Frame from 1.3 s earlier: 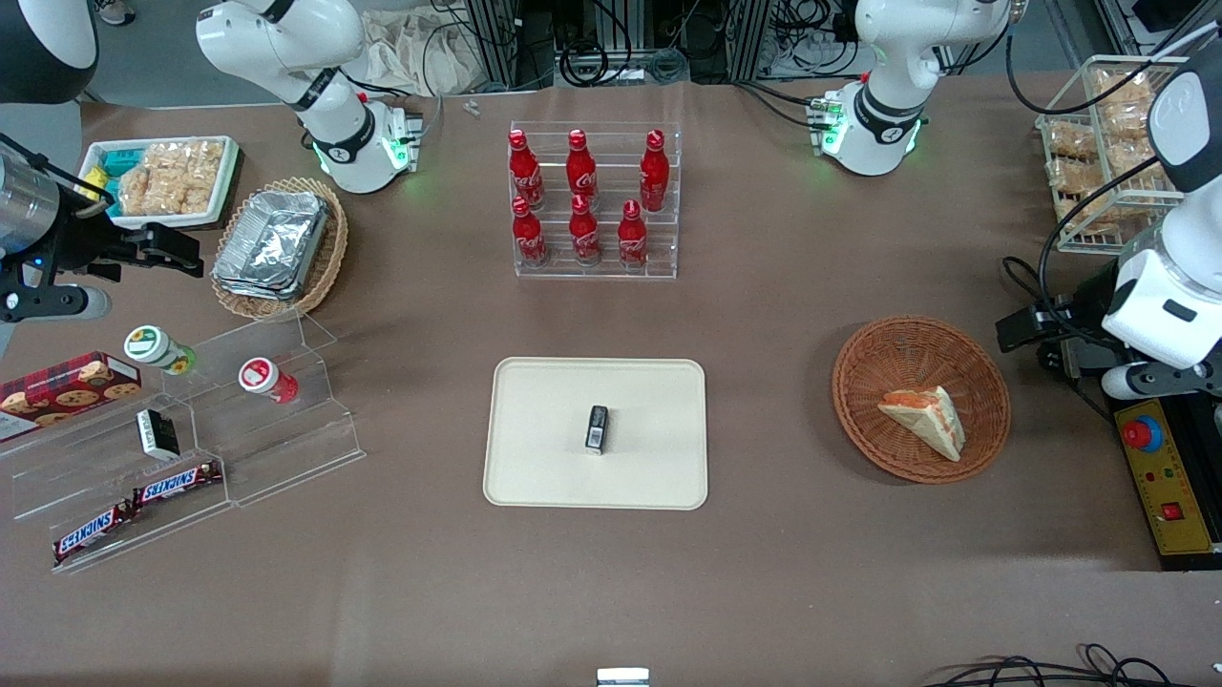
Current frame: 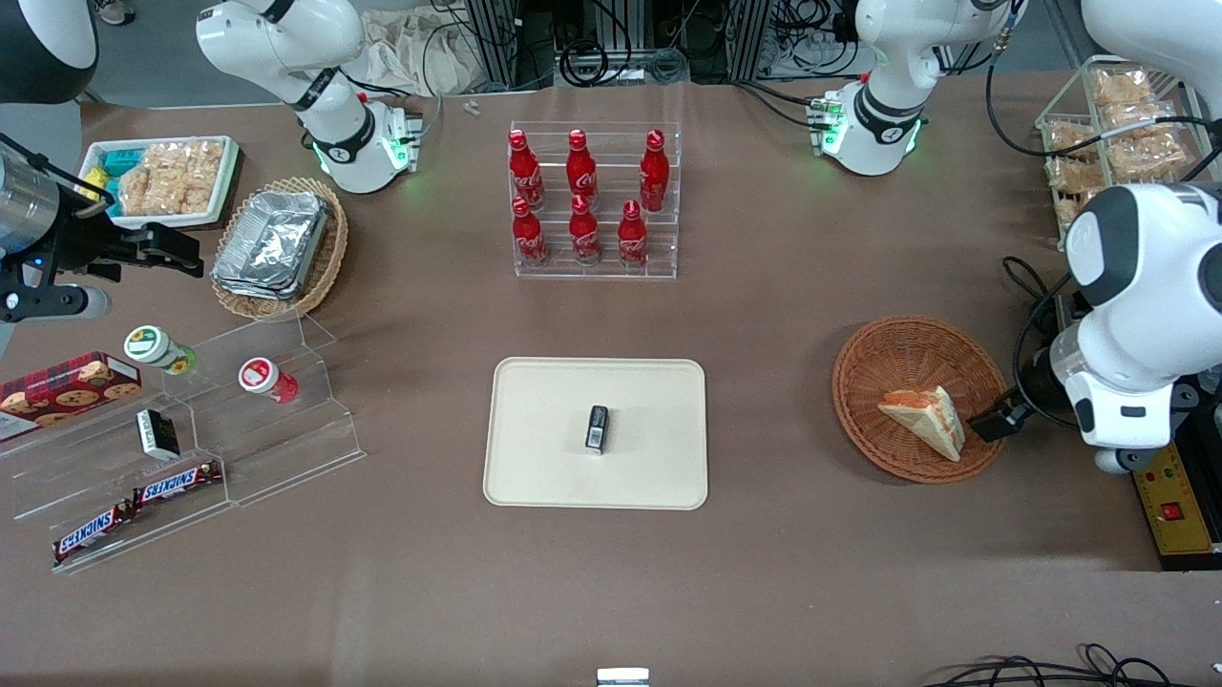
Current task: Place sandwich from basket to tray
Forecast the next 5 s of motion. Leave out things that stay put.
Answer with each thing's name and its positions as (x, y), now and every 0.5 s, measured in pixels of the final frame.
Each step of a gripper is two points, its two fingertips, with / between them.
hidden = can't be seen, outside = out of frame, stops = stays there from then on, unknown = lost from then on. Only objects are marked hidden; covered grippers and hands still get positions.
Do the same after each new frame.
wrapped triangular sandwich: (926, 418) (926, 418) (926, 418) (926, 418) (926, 418) (926, 417) (927, 412) (937, 401) (916, 394) (821, 403) (731, 416)
gripper: (984, 435)/(1024, 391) (976, 451)/(1004, 403) (957, 458)/(978, 409) (940, 444)/(961, 398) (928, 430)/(950, 386) (928, 425)/(944, 393) (931, 414)/(936, 403) (950, 398)/(955, 390) (936, 394)/(944, 387) (805, 389)/(816, 387) (730, 391)/(740, 391)

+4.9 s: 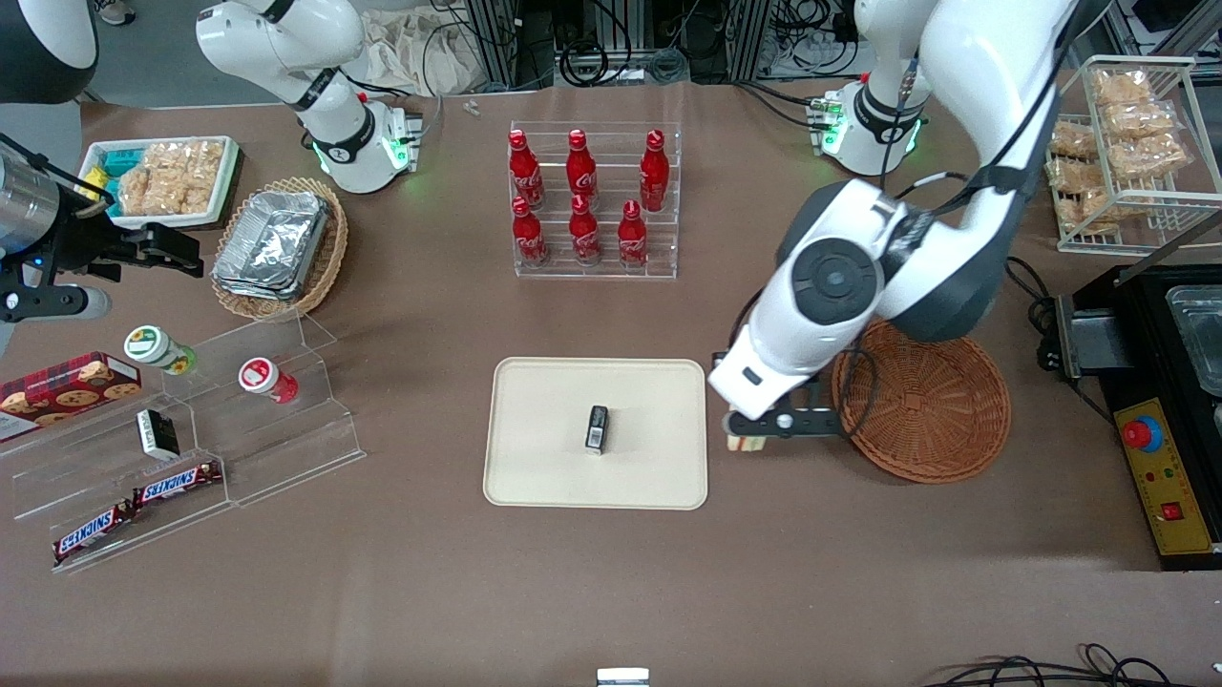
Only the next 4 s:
wrapped triangular sandwich: (747, 410) (691, 439) (672, 457) stops
gripper: (747, 387)/(757, 387) (691, 434)/(700, 434) (664, 448)/(673, 447) (673, 442)/(682, 441) (661, 452)/(704, 448) (727, 450)/(786, 431) (805, 393)/(862, 367) (891, 346)/(953, 322) (979, 336)/(1047, 322)

